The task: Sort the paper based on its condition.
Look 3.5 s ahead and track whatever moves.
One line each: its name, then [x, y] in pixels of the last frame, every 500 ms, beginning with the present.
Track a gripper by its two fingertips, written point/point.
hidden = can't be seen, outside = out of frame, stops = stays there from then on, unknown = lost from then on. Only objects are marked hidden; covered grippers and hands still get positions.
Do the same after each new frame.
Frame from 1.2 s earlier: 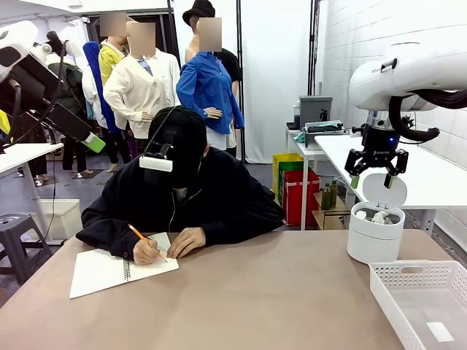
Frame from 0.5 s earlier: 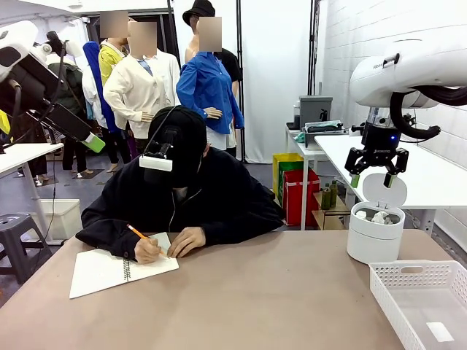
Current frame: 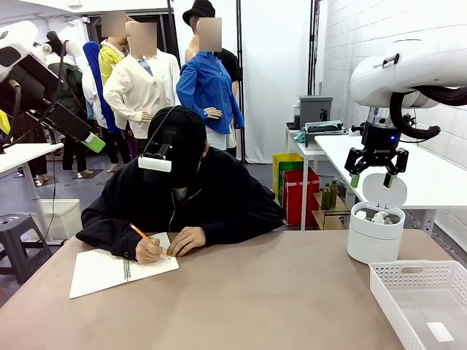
robot's right gripper: [386, 187]/[354, 188] [386, 187]/[354, 188] [385, 186]/[353, 186] [366, 154]/[342, 155] [347, 140]/[337, 146] [334, 124]/[322, 131] stops

